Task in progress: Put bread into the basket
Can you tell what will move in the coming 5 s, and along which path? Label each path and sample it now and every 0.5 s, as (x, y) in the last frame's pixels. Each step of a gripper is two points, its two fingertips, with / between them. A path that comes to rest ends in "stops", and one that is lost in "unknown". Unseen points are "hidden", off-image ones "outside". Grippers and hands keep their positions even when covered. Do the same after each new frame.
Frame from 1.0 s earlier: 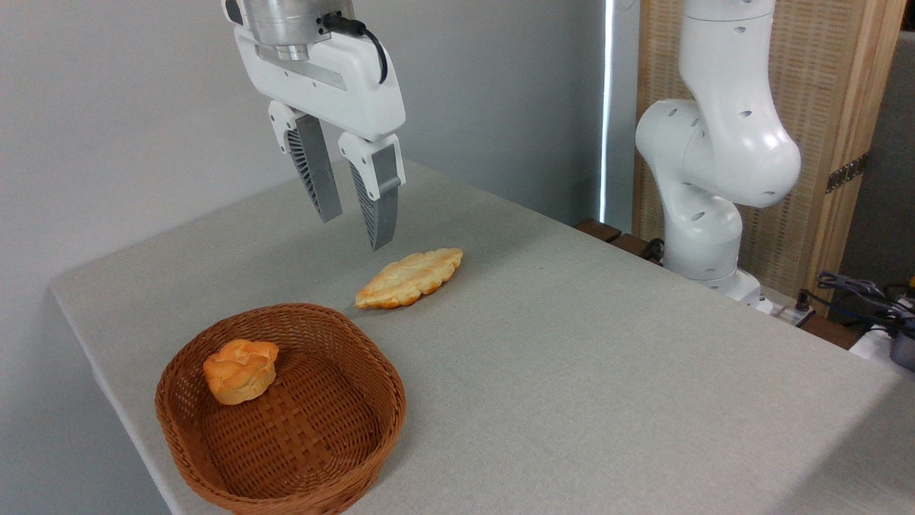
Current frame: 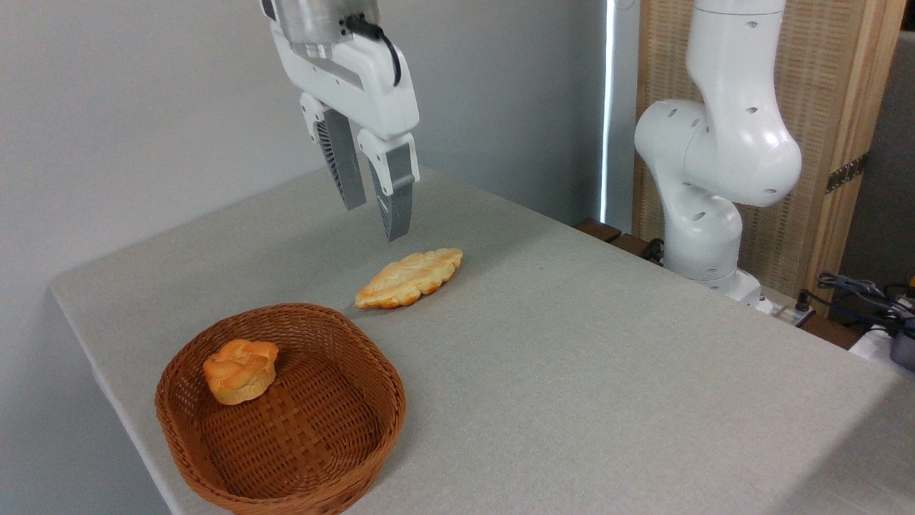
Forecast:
long pale braided bread: (410, 278) (410, 278) (410, 279) (414, 279) (416, 279) (416, 280) (394, 256) (326, 237) (262, 272) (258, 288) (262, 339)
robot gripper: (356, 206)/(397, 237) (374, 235)/(411, 267) (389, 249)/(419, 283) (399, 260)/(425, 293) (401, 265)/(427, 298) (409, 278)/(423, 293) (391, 257)/(400, 268) (325, 239)/(331, 250) (263, 268)/(270, 287) (258, 252)/(277, 292) (291, 242)/(320, 277)

